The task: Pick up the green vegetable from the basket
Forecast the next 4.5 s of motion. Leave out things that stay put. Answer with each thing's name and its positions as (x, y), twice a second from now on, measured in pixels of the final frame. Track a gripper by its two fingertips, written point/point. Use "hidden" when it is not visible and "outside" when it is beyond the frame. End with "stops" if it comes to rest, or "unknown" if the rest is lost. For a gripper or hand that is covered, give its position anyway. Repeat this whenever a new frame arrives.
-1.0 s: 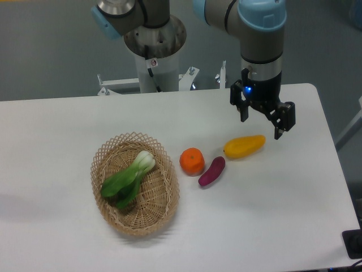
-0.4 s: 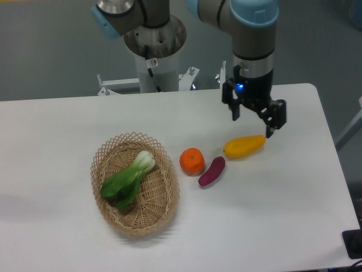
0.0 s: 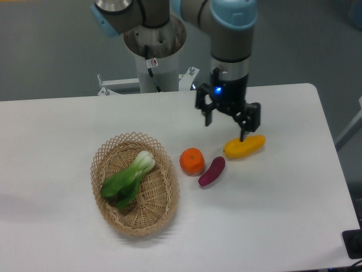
green bok choy: (128, 179) (128, 179) (128, 179) (128, 179) (128, 179) (128, 179) (128, 181) (154, 182) (205, 175) (244, 164)
gripper: (242, 137)/(210, 123) (200, 160)/(167, 148) (165, 169)/(136, 155) (151, 169)/(126, 153) (151, 170)/(127, 155) (147, 173)/(128, 160) (145, 172)/(136, 166) (165, 174)/(156, 168) (224, 168)/(212, 162) (267, 156)/(255, 150)

